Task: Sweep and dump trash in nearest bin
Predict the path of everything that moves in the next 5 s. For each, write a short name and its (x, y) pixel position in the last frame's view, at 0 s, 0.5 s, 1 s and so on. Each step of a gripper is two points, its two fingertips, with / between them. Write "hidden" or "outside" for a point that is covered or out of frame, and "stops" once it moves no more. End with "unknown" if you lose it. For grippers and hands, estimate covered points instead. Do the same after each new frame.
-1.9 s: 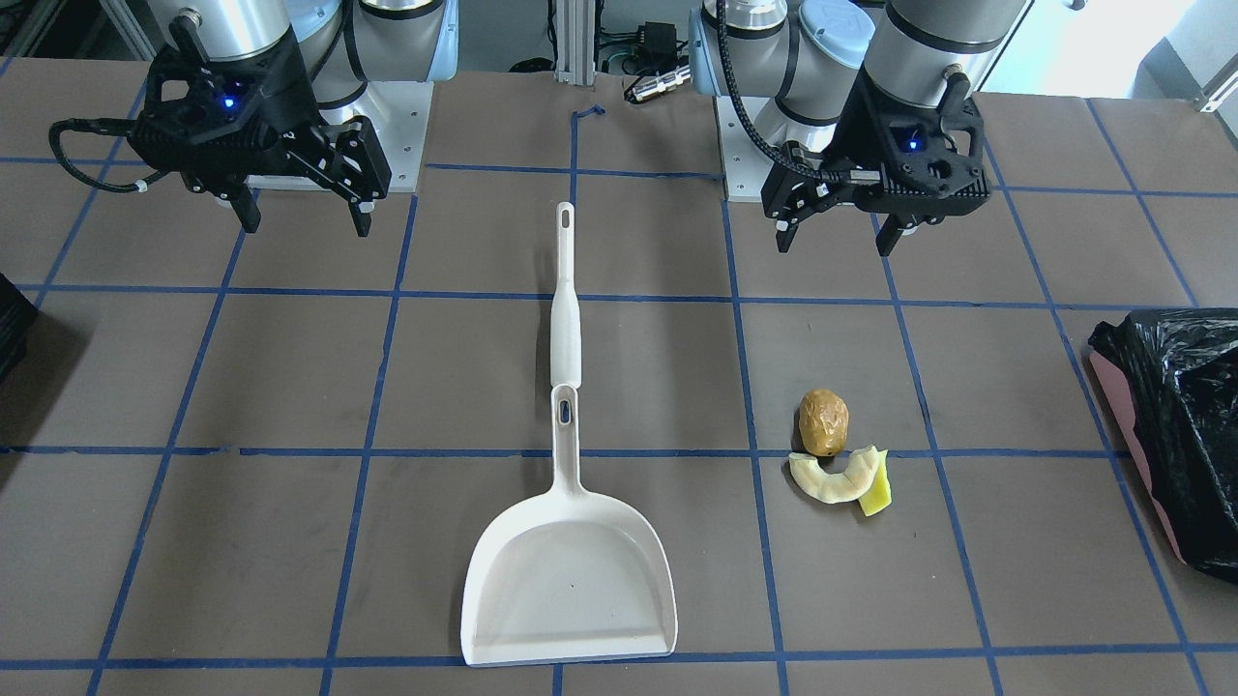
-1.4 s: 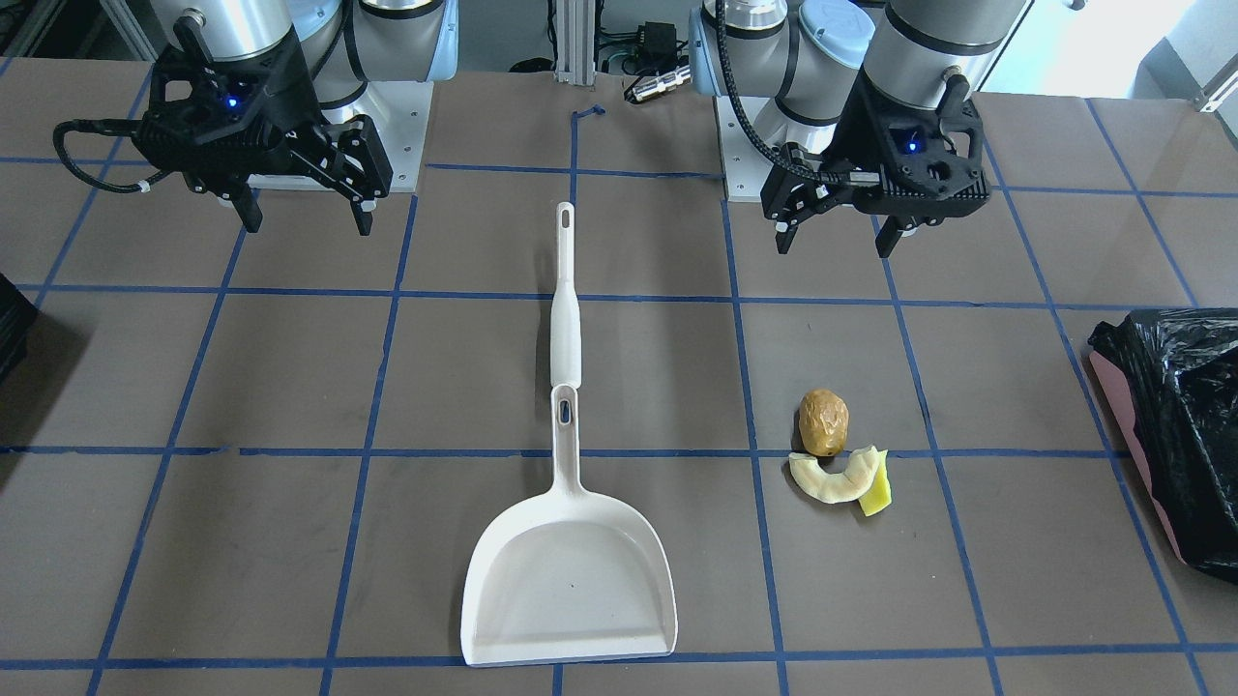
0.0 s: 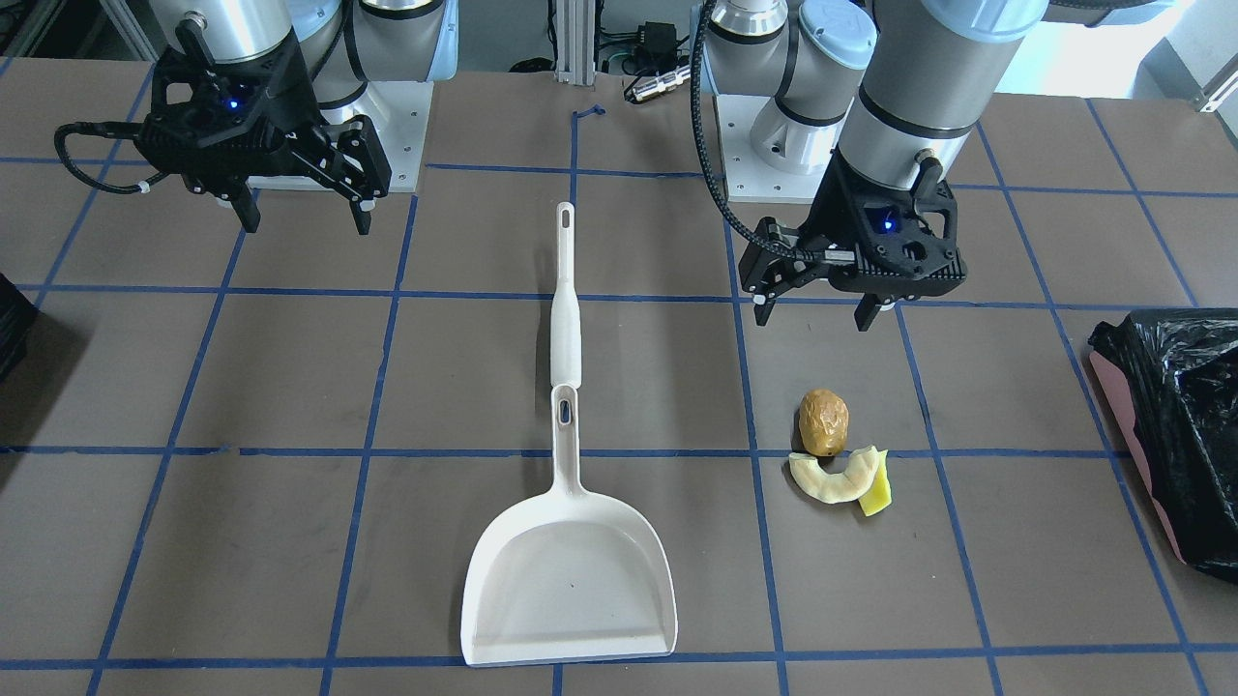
white dustpan: (569, 559) (569, 559) (569, 559) (569, 559) (569, 559) (569, 559) (569, 559) (548, 562) (516, 575) (647, 585) (778, 595)
robot's left gripper: (854, 326)/(763, 321) (828, 332)/(737, 324) (752, 359)/(663, 345) (659, 400)/(576, 385) (613, 429)/(536, 412) (594, 435)/(524, 418) (587, 433)/(530, 418) (572, 431)/(543, 423) (573, 440)/(544, 431) (649, 486)/(619, 474) (784, 505)/(751, 491)
robot's right gripper: (361, 228)/(259, 225) (462, 194)/(373, 192) (575, 192)/(504, 191) (583, 223)/(524, 222) (586, 232)/(532, 230) (585, 235)/(539, 234) (574, 235)/(549, 234) (570, 233)/(553, 232) (571, 225)/(554, 224) (580, 221)/(564, 215) (601, 225)/(585, 217)

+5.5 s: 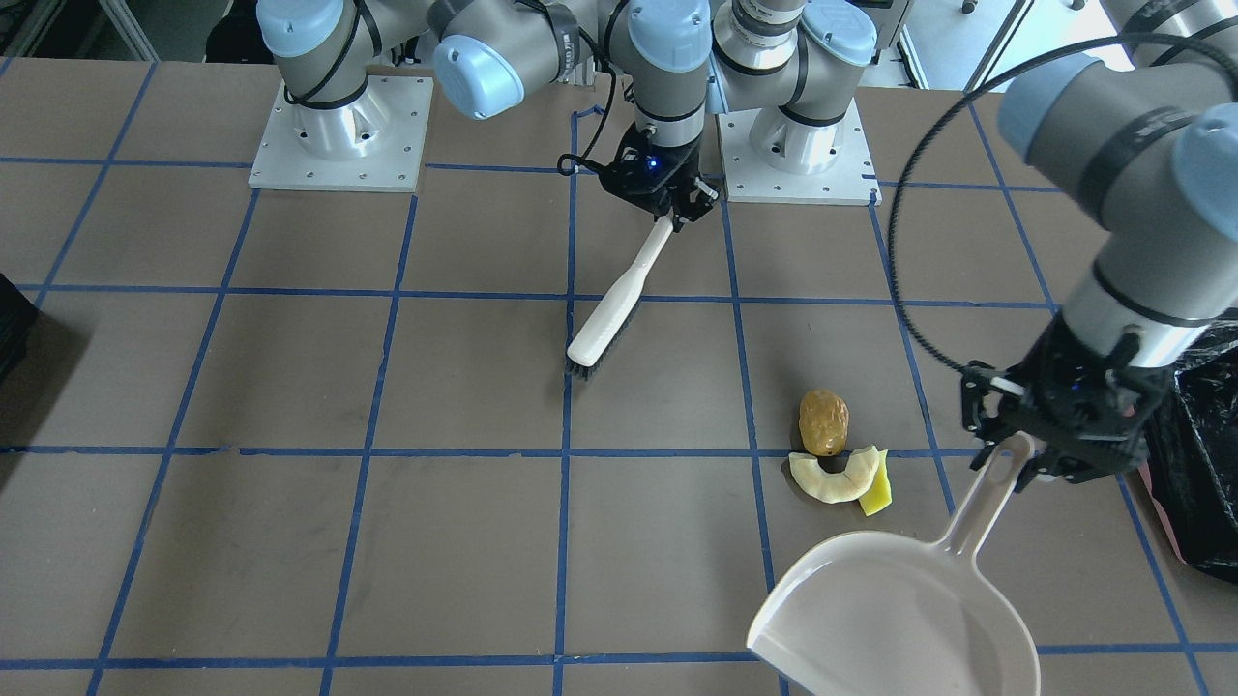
white dustpan: (905, 605) (1014, 540) (1035, 499) (1004, 470) (978, 449) (970, 461) (962, 474) (960, 481) (965, 479) (969, 474) (972, 468)
white hand brush: (621, 296) (691, 306) (734, 314) (760, 322) (782, 330) (786, 340) (789, 350) (795, 357) (803, 361) stops
robot's left gripper: (1002, 489)/(966, 470) (1153, 432)/(1120, 412) (1163, 396)/(1139, 374) (1129, 412)/(1113, 388) (1115, 442)/(1103, 418) (1107, 467)/(1094, 444) (1088, 479)/(1076, 455) (1088, 484)/(1075, 460) (1097, 479)/(1084, 456) (1103, 478)/(1093, 454) (1107, 480)/(1097, 455)
robot's right gripper: (674, 229)/(659, 222) (757, 240)/(742, 232) (794, 251)/(778, 243) (828, 262)/(812, 254) (844, 266)/(828, 258) (860, 273)/(844, 265) (840, 284)/(824, 276) (840, 291)/(824, 283) (847, 292)/(831, 284) stops

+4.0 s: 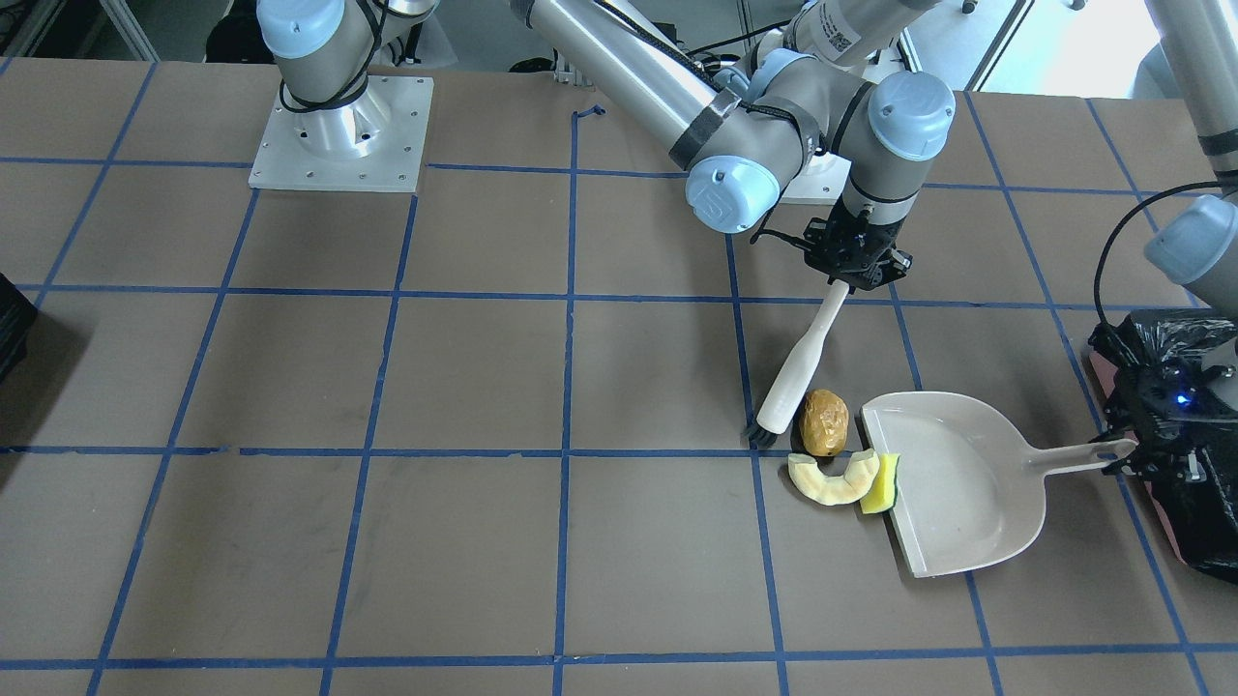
white hand brush: (803, 362) (804, 361) (804, 360) (816, 360) (842, 364) (891, 376) (884, 367) (852, 373) (810, 389) (814, 430) (837, 437)
brown potato: (824, 421) (824, 421) (824, 421) (833, 424) (861, 431) (939, 445) (956, 443) stops
pale curved melon slice: (832, 479) (832, 479) (832, 478) (834, 478) (839, 480) (845, 481) (845, 481) (845, 481) (845, 481) (851, 479) (878, 469)
yellow sponge piece: (878, 485) (881, 484) (884, 484) (888, 485) (895, 489) (913, 501) stops
robot's left gripper: (1096, 480)/(1083, 456) (1104, 478)/(1093, 454) (1106, 480)/(1096, 455) (1117, 481)/(1108, 456) stops
robot's right gripper: (847, 292)/(831, 284) (849, 289)/(833, 282) (850, 288)/(833, 281) (851, 287)/(835, 280) (865, 280)/(847, 276) (873, 284)/(855, 287) (858, 274)/(840, 279) (860, 264)/(840, 262) (858, 306)/(840, 299) (870, 358)/(853, 349) (877, 347)/(858, 341)

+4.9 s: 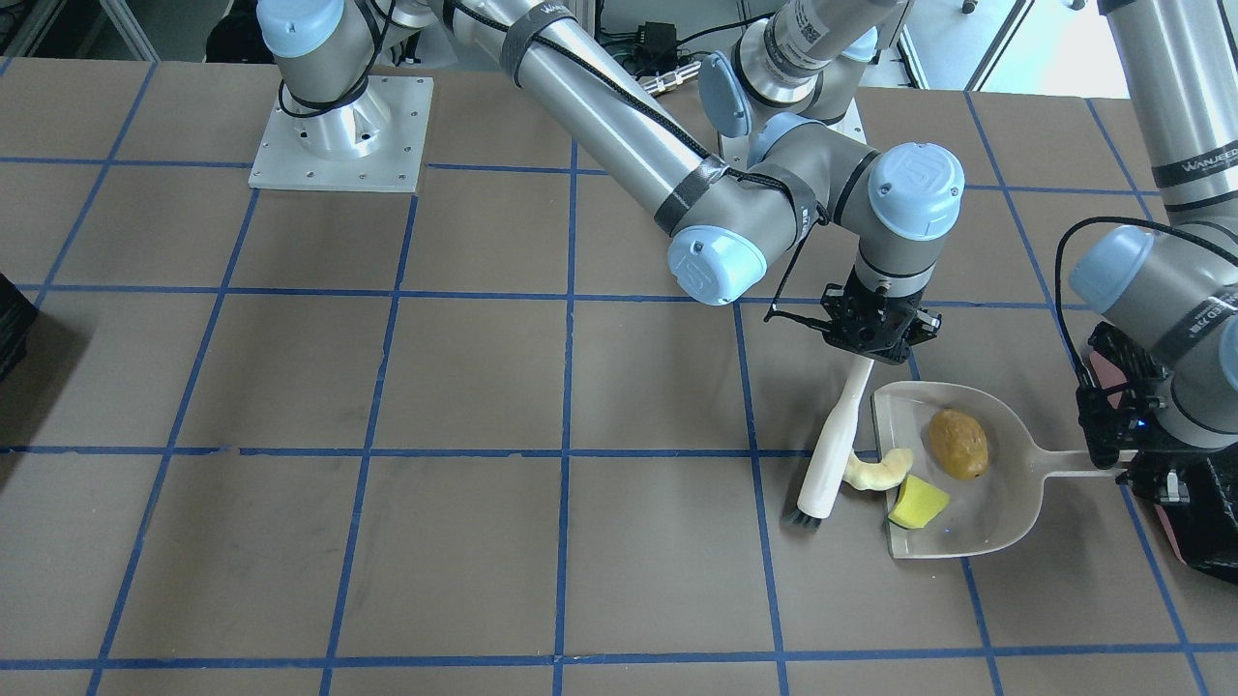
white dustpan: (969, 468) (969, 468) (969, 468) (969, 468) (943, 473) (960, 484) (982, 496) (1017, 500) (1095, 484) (1179, 465) hidden
white hand brush: (834, 439) (861, 427) (888, 415) (915, 402) (839, 395) (729, 374) (615, 351) (584, 341) (576, 333) (571, 325) (573, 322)
brown potato: (957, 443) (966, 456) (974, 470) (982, 483) (960, 487) (980, 494) (1005, 502) (1040, 499) (1121, 479) (1210, 456) hidden
pale curved melon slice: (874, 470) (901, 461) (927, 452) (953, 443) (926, 441) (938, 451) (955, 462) (983, 462) (1055, 449) (1133, 434) hidden
yellow sponge piece: (919, 503) (930, 510) (941, 518) (952, 526) (929, 531) (955, 543) (987, 556) (1033, 560) (1127, 537) (1229, 510) hidden
robot's left gripper: (1115, 487)/(1107, 462) (1114, 488)/(1106, 462) (1113, 488)/(1105, 463) (1112, 489)/(1104, 463) (1088, 493)/(1080, 467) (1105, 486)/(1093, 461) (1127, 473)/(1111, 449) (1161, 456)/(1141, 432) (1223, 429)/(1196, 407) outside outside
robot's right gripper: (876, 350)/(857, 344) (878, 325)/(859, 326) (881, 315)/(862, 319) (893, 293)/(873, 297) (848, 292)/(828, 291) (728, 277)/(709, 274) (633, 260)/(615, 257) (594, 254)/(576, 252) (584, 247)/(567, 246) (578, 240)/(561, 239) (576, 240)/(558, 239)

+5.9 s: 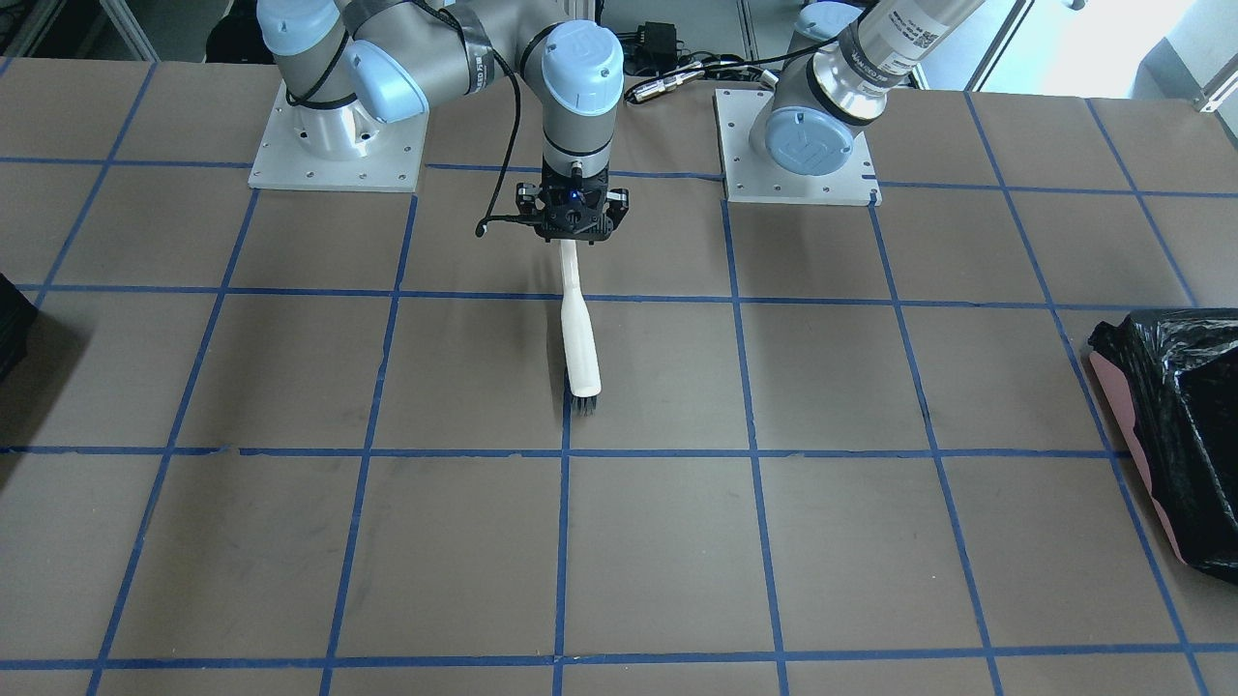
white dustpan: hidden hidden hidden hidden hidden (1163, 452) (948, 507) (753, 555) (678, 557) (603, 558) (567, 554)
robot's left gripper: outside outside outside outside outside outside (1099, 380)/(1060, 362) (823, 399)/(790, 387) (687, 410)/(656, 401) (625, 421)/(596, 415) (604, 419)/(575, 414)
robot's right gripper: (587, 242)/(548, 239) (598, 244)/(550, 241) (635, 206)/(568, 205) (600, 206)/(518, 208) (447, 219)/(358, 224) (420, 215)/(321, 219) (363, 214)/(260, 212) (345, 212)/(241, 208) (332, 206)/(222, 202) stops

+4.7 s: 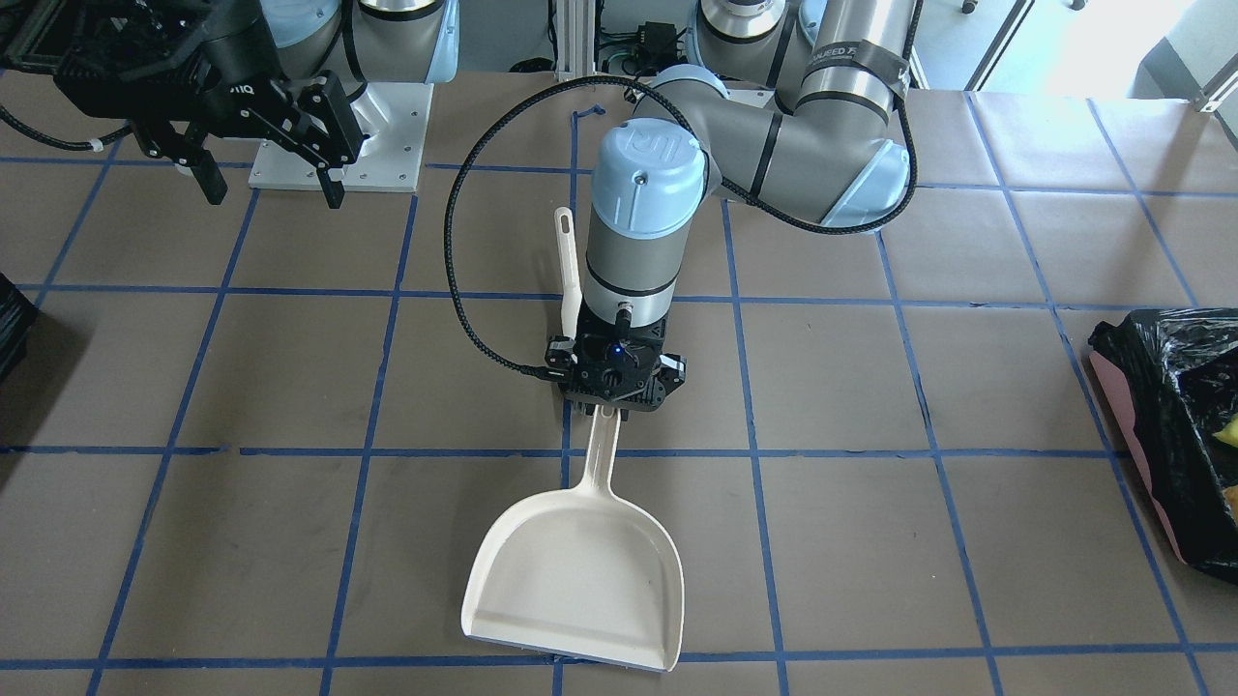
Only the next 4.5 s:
white dustpan: (578, 559) (561, 552) (550, 544) (551, 536) stops
robot's left gripper: (617, 421)/(588, 417) (595, 416)/(566, 411) (584, 412)/(555, 407) (578, 404)/(549, 401) (572, 398)/(544, 396) (599, 393)/(525, 387) (711, 389)/(621, 388) (868, 353)/(775, 353) (928, 308)/(840, 309) (926, 290)/(839, 290)

